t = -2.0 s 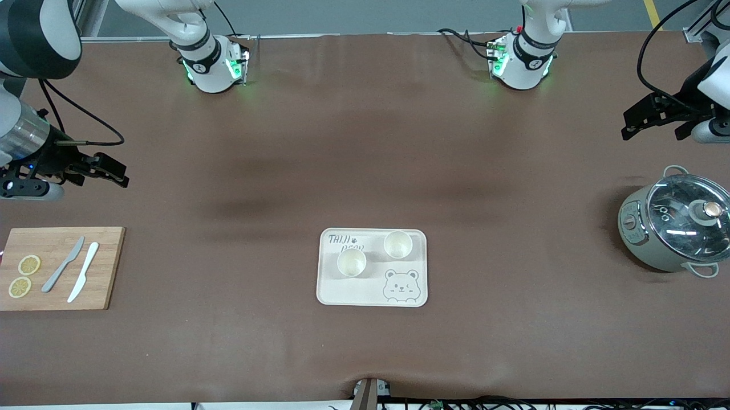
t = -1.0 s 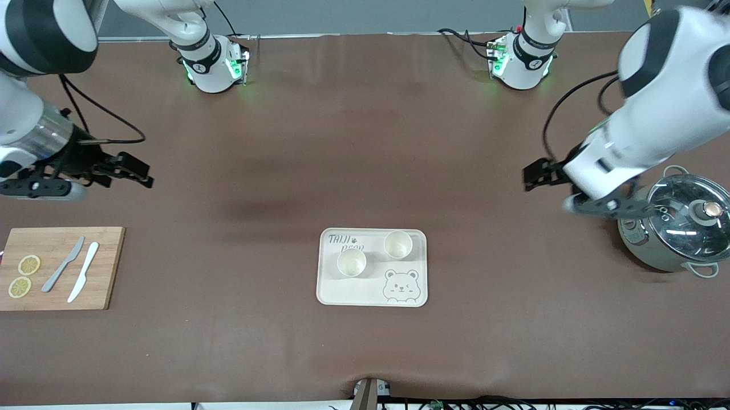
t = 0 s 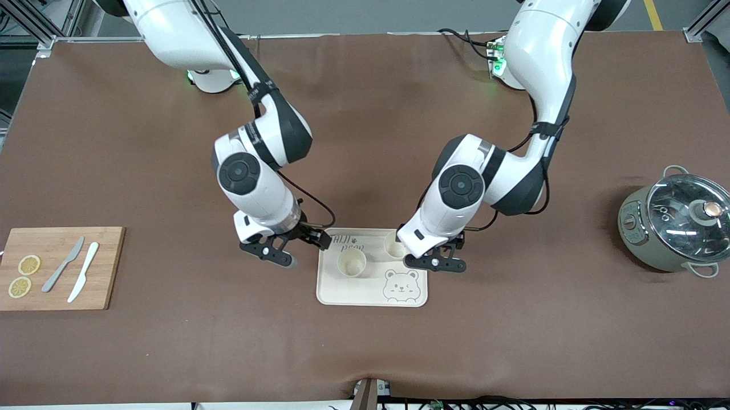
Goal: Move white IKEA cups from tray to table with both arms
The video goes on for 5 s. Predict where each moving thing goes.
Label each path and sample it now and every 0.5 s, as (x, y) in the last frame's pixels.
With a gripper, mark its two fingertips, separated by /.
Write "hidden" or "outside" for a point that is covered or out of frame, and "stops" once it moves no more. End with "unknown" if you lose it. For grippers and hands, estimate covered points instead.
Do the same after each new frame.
white cup: (351, 263) (351, 263) (351, 263) (351, 263) (351, 263) (349, 262) (348, 261) (342, 257) (299, 257) (251, 257) (222, 259)
white cup: (398, 245) (398, 245) (398, 245) (398, 245) (398, 245) (397, 245) (420, 238) (475, 209) (546, 173) (580, 171) (565, 186)
robot's left gripper: (407, 244)/(442, 248) (399, 249)/(431, 252) (393, 253)/(425, 255) (395, 251)/(426, 254) (394, 249)/(420, 248) (405, 249)/(408, 249) (432, 242)/(433, 242) (484, 214)/(486, 214) (559, 176)/(561, 176) (598, 173)/(599, 174) (579, 194)/(580, 195)
robot's right gripper: (293, 235)/(323, 246) (309, 246)/(338, 256) (319, 249)/(347, 259) (322, 252)/(350, 262) (326, 254)/(351, 263) (339, 260)/(343, 261) (341, 260)/(342, 261) (336, 256)/(337, 256) (288, 258)/(289, 258) (242, 258)/(243, 258) (207, 261)/(208, 261)

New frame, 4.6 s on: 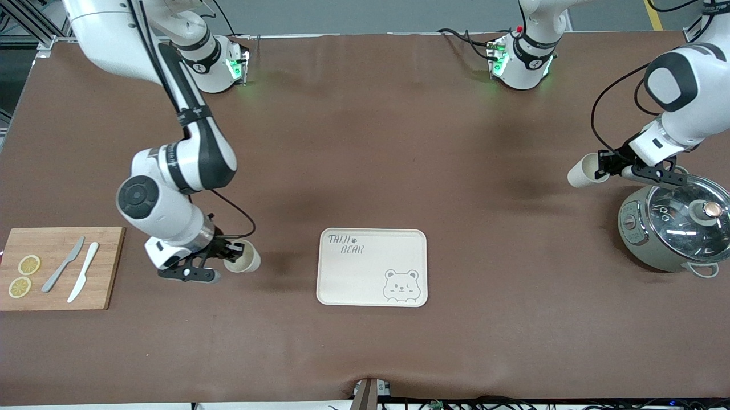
white cup: (242, 257) (218, 259) (197, 261) (195, 263) (200, 264) stops
white cup: (586, 171) (560, 190) (541, 202) (538, 207) stops
robot's left gripper: (597, 176)/(598, 177) (571, 198)/(573, 198) (551, 208)/(552, 208) (548, 211)/(549, 212) (546, 215)/(547, 216) (541, 215)/(561, 218) (546, 204)/(575, 209) (554, 202)/(585, 205) (562, 202)/(597, 203) (544, 193)/(582, 194) (590, 174)/(636, 178)
robot's right gripper: (233, 259)/(234, 259) (203, 261)/(204, 261) (184, 265)/(185, 265) (186, 266)/(187, 266) (190, 270)/(191, 269) (193, 270)/(195, 270) (182, 271)/(204, 268) (173, 275)/(205, 270) (143, 260)/(177, 255) (91, 217)/(130, 212) (60, 184)/(103, 179)

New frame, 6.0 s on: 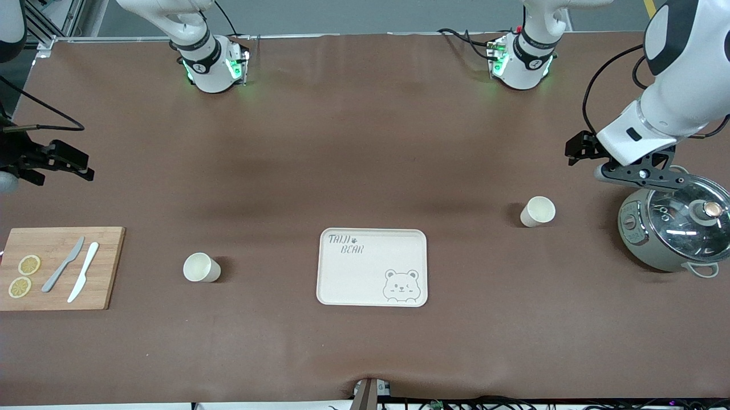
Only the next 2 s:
robot's left gripper: (572, 162)/(616, 169) (572, 162)/(617, 169) (574, 162)/(619, 169) (587, 164)/(635, 170) (587, 163)/(634, 169)

